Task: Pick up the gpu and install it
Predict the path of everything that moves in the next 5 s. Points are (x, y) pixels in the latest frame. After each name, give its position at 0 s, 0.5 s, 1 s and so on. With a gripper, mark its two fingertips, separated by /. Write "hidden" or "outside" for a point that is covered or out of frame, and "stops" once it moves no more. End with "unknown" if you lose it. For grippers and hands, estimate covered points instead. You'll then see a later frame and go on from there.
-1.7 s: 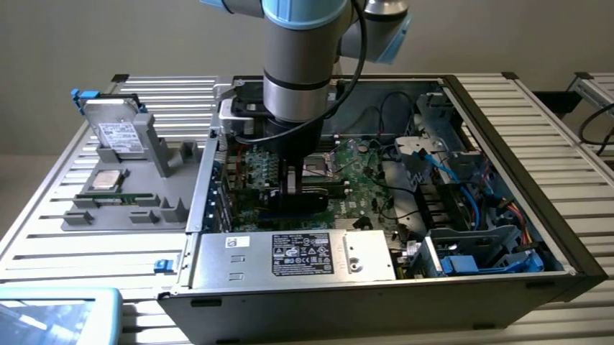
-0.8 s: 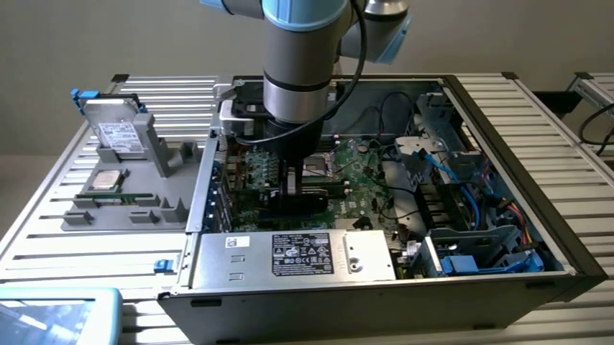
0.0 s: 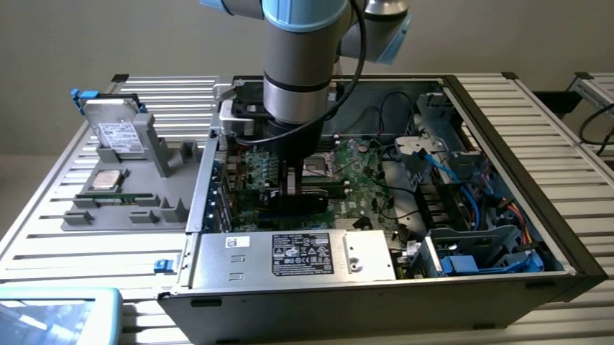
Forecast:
gripper: (285, 197)/(286, 206) (285, 197)/(286, 206) (285, 198)/(286, 207) (285, 198)/(285, 207) (285, 198)/(285, 207) (285, 193)/(285, 205) (285, 186)/(285, 202) (285, 177)/(285, 193) (285, 171)/(285, 186) stops

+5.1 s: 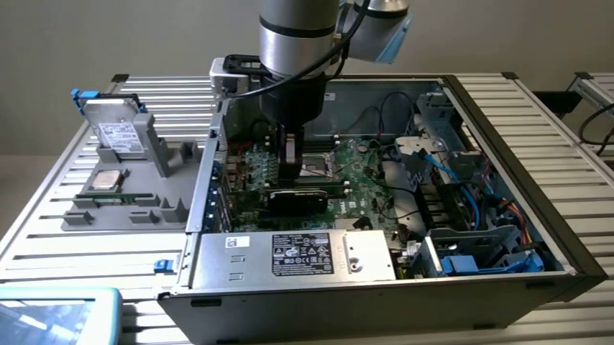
gripper: (285, 171)/(285, 186) (285, 176)/(285, 182) (283, 178)/(283, 179) (277, 178)/(277, 179) (275, 178)/(275, 178) (272, 181)/(272, 182) (270, 184)/(270, 185) (270, 186)/(270, 187) (270, 189)/(270, 190) (273, 184)/(273, 185) (284, 187)/(284, 188)

